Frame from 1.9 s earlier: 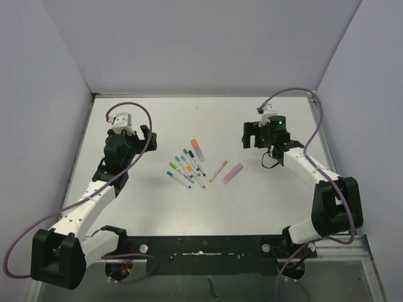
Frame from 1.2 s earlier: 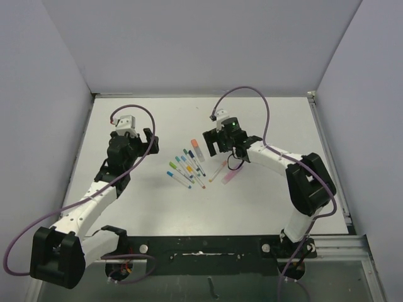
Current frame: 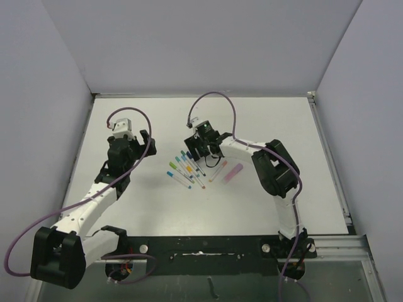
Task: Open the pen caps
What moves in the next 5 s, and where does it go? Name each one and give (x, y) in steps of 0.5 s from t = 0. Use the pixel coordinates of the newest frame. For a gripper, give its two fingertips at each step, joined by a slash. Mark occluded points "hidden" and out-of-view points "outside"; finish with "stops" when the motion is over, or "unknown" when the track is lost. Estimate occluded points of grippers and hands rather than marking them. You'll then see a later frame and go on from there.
orange highlighter body: hidden hidden hidden (196, 145) (195, 147) (196, 148) (196, 147) (196, 147) (196, 147) (201, 150) (213, 135)
orange highlighter cap: hidden hidden (195, 145) (188, 138) (187, 140) (187, 141) (188, 141) (189, 141) (189, 141) (165, 119) (160, 131)
robot's left gripper: (132, 143)/(153, 139) (135, 147)/(156, 143) (147, 146)/(165, 141) (167, 141)/(182, 133) (179, 137)/(189, 131) (186, 135)/(188, 134) (188, 137)/(190, 135) (189, 137)/(191, 136) (189, 137)/(190, 135) (167, 117)/(169, 115) (161, 127)/(163, 125)
robot's right gripper: (194, 156)/(207, 148) (196, 154)/(204, 149) (200, 154)/(204, 152) (194, 149)/(197, 146) (190, 150)/(194, 147) (190, 150)/(193, 147) (187, 153)/(196, 145) (188, 150)/(194, 145) (189, 149)/(192, 146) (195, 151)/(198, 148) (209, 136)/(213, 134)

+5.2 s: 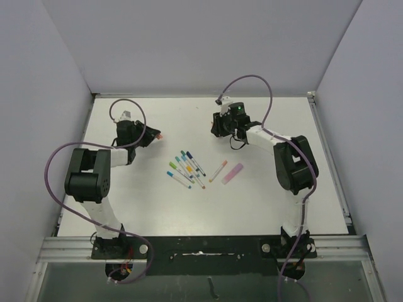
orange highlighter body: (218, 128) hidden hidden hidden hidden (198, 134) (198, 134) (198, 134) (198, 134) (198, 134) hidden
dark blue pen cap: (189, 155) (189, 155) (189, 155) (189, 155) (189, 155) (189, 155) (189, 155) (189, 155) (190, 154) (192, 152) (189, 146)
robot's left gripper: (157, 134)/(159, 131) (154, 142)/(156, 139) (149, 145)/(153, 140) (141, 143)/(150, 132) (141, 144)/(151, 132) (143, 146)/(154, 135) (143, 147)/(154, 136) (143, 147)/(154, 136) (143, 147)/(154, 136) (144, 148)/(155, 136) (163, 146)/(174, 136)
robot's right gripper: (212, 131)/(216, 130) (214, 133)/(219, 131) (212, 129)/(216, 128) (195, 132)/(199, 130) (190, 133)/(203, 129) (200, 133)/(215, 126) (202, 170)/(213, 161) (202, 173)/(212, 164) (202, 174)/(210, 167) (203, 171)/(206, 168) (203, 168)/(205, 166)

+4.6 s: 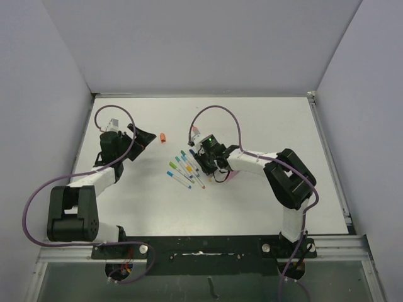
white pen with dark blue end: (200, 162) (196, 156) (193, 149) (192, 151) (191, 151) (193, 151) (196, 152) (202, 154) (214, 151) (215, 133) (213, 134)
dark blue pen cap: (192, 152) (188, 145) (184, 138) (183, 141) hidden hidden hidden hidden hidden hidden (158, 145)
robot's left gripper: (144, 147)/(155, 135) (165, 146)/(177, 136) (174, 145)/(185, 136) (181, 138)/(187, 133) (184, 134)/(185, 133) (186, 134)/(187, 133) (194, 138)/(195, 137) (190, 136)/(191, 135) (160, 125)/(161, 124) (154, 144)/(155, 143) (151, 148)/(154, 145)
robot's right gripper: (203, 171)/(206, 169) (203, 166)/(205, 165) (197, 156)/(199, 154) (194, 157)/(196, 156) (193, 154)/(194, 152) (188, 156)/(198, 147) (190, 151)/(193, 149) (190, 149)/(192, 148) (208, 150)/(210, 149) (210, 134)/(213, 133) (210, 133)/(212, 132)

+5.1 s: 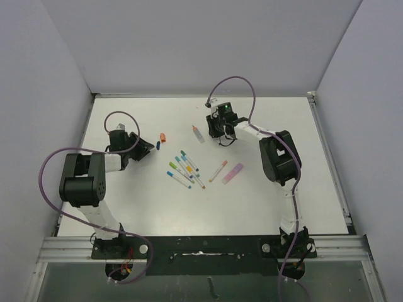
white pen with dark green end: (190, 161) (190, 161) (190, 161) (190, 161) (190, 161) (191, 161) (192, 160) (192, 156) (190, 152) stops
dark green pen cap: (183, 153) (183, 153) (183, 153) (183, 153) (183, 153) hidden hidden (184, 148) (182, 143) hidden hidden
robot's left gripper: (149, 150)/(153, 146) (142, 139)/(152, 128) (144, 141)/(153, 130) (145, 142)/(154, 131) (145, 143)/(154, 132) (145, 143)/(154, 132) (145, 144)/(154, 132) (158, 148)/(168, 137) (175, 149)/(184, 139) (178, 142)/(183, 136) (182, 137)/(183, 136)
robot's right gripper: (209, 134)/(212, 133) (206, 135)/(214, 132) (199, 135)/(212, 128) (191, 159)/(203, 150) (192, 163)/(202, 154) (192, 166)/(202, 157) (195, 164)/(199, 160) (196, 162)/(198, 161) (191, 151)/(192, 150) stops

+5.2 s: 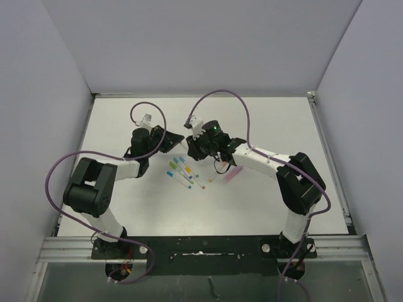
white pen with dark green end: (188, 151) (193, 153) (195, 152) (195, 148) (208, 141) (221, 135) hidden (225, 133) stops
robot's left gripper: (182, 138)/(183, 137) (189, 140)/(190, 140) (190, 140)/(190, 139) (187, 136)/(188, 135) (155, 125)/(156, 124) (153, 142)/(154, 141) (149, 149)/(152, 146) (144, 144)/(149, 138) (140, 141)/(150, 129) (144, 140)/(154, 129) (145, 141)/(155, 130)
robot's right gripper: (188, 154)/(192, 151) (186, 154)/(192, 150) (189, 152)/(191, 150) (189, 148)/(191, 147) (201, 152)/(204, 151) (219, 132)/(222, 131) (224, 132)/(227, 131) (222, 132)/(225, 130) (219, 132)/(226, 130) (200, 132)/(213, 123) (192, 159)/(201, 150)

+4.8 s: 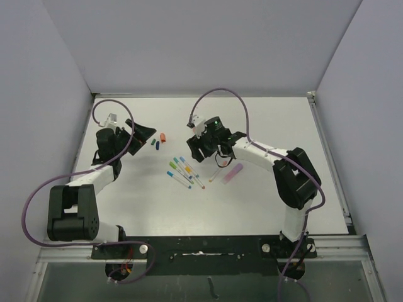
white pen with light blue cap: (189, 167) (189, 167) hidden (190, 166) (192, 162) (193, 155) (189, 151) (188, 151) (191, 152) (194, 153) (196, 152)
robot's left gripper: (145, 141)/(155, 130) (145, 141)/(155, 130) (146, 142)/(155, 130) (146, 142)/(155, 130) (147, 143)/(157, 132) (170, 151)/(180, 141) (176, 146)/(185, 137) (182, 141)/(185, 137) (185, 138)/(186, 138) (191, 142)/(192, 141) (191, 142)/(192, 141)
robot's right gripper: (193, 156)/(203, 147) (190, 168)/(199, 159) (191, 171)/(199, 162) (193, 171)/(199, 164) (195, 167)/(196, 166) (195, 158)/(197, 156) (190, 154)/(192, 152) (189, 155)/(191, 153) (186, 157)/(195, 149) (187, 154)/(191, 150) (189, 152)/(191, 151)

